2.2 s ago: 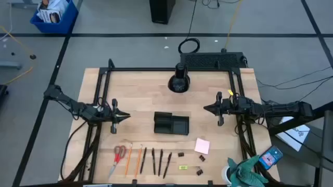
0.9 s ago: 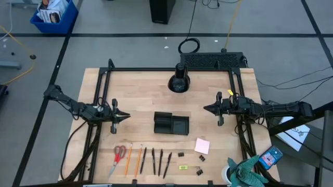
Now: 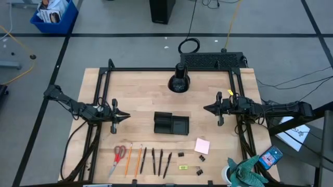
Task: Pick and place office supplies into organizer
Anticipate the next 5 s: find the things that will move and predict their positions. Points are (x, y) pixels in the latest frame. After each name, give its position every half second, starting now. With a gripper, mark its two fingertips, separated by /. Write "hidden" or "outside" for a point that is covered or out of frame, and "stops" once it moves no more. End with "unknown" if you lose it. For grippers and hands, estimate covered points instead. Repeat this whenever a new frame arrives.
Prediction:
robot's left gripper: (131, 115)/(131, 116) (131, 113)/(131, 115) (130, 111)/(130, 113) (129, 109)/(129, 110) (135, 119)/(136, 120) (132, 142)/(134, 143) (135, 153)/(138, 154) (133, 148)/(139, 151) (127, 148)/(133, 150) stops
robot's right gripper: (204, 108)/(204, 108) (204, 108)/(204, 108) (204, 108)/(204, 108) (204, 107)/(204, 107) (205, 101)/(205, 101) stops

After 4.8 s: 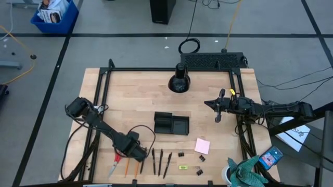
orange pencil: (129, 160) (129, 160) (129, 161) hidden hidden hidden (179, 109) (176, 113) (170, 113) (167, 115) (166, 117)
robot's left gripper: (128, 147)/(135, 150) (131, 147)/(136, 149) (136, 147)/(137, 147) (140, 135)/(141, 135) (147, 118)/(147, 119) (172, 108)/(173, 108) (182, 106)/(182, 107) (178, 112)/(178, 112) (172, 111)/(172, 112) stops

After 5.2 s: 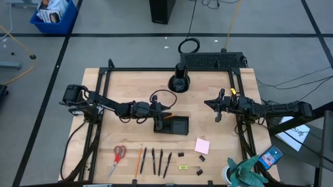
orange pencil: (138, 161) (138, 161) (138, 161) (138, 161) (138, 161) (140, 161) (137, 161) hidden hidden hidden (165, 111)
robot's left gripper: (171, 109)/(172, 114) (156, 120)/(159, 124) (146, 151)/(150, 154) (139, 150)/(143, 153) (138, 148)/(143, 150) (141, 149)/(145, 151) (141, 150)/(142, 151) (146, 140)/(146, 140) (160, 125)/(160, 125) (174, 116)/(174, 117) (169, 109)/(169, 110)

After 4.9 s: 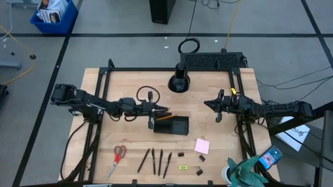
robot's left gripper: (168, 109)/(168, 109) (172, 111)/(172, 112) (172, 112)/(173, 113) (172, 112)/(172, 113) (173, 109)/(174, 114) (177, 105)/(178, 114) (157, 116)/(160, 125) (151, 138)/(153, 142) (149, 151)/(152, 156) (144, 150)/(148, 154) (146, 152)/(149, 156)

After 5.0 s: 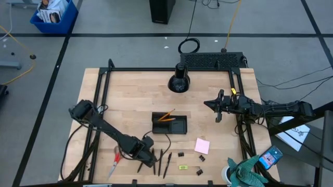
black pen: (144, 161) (143, 160) (142, 159) hidden hidden hidden hidden (170, 114) (168, 115) (165, 116) (163, 117)
robot's left gripper: (146, 152)/(149, 156) (144, 155)/(148, 159) (140, 155)/(141, 157) (143, 153)/(143, 153) (152, 134)/(152, 134) (172, 123)/(172, 124) (177, 115)/(177, 115) (170, 112)/(170, 113) (169, 114)/(170, 114) (168, 113)/(168, 115) (165, 108)/(167, 115)

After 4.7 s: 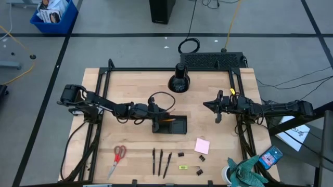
black pen: (153, 161) (153, 161) (153, 161) (153, 161) (153, 161) (153, 161) (148, 156) (146, 154) stops
robot's left gripper: (167, 111)/(168, 116) (154, 115)/(157, 120) (154, 150)/(157, 154) (156, 151)/(160, 153) (149, 151)/(156, 155) (151, 157)/(158, 161) (144, 153)/(151, 157) (147, 148)/(153, 153) (147, 144)/(153, 149) (148, 140)/(153, 146) (149, 140)/(154, 145)

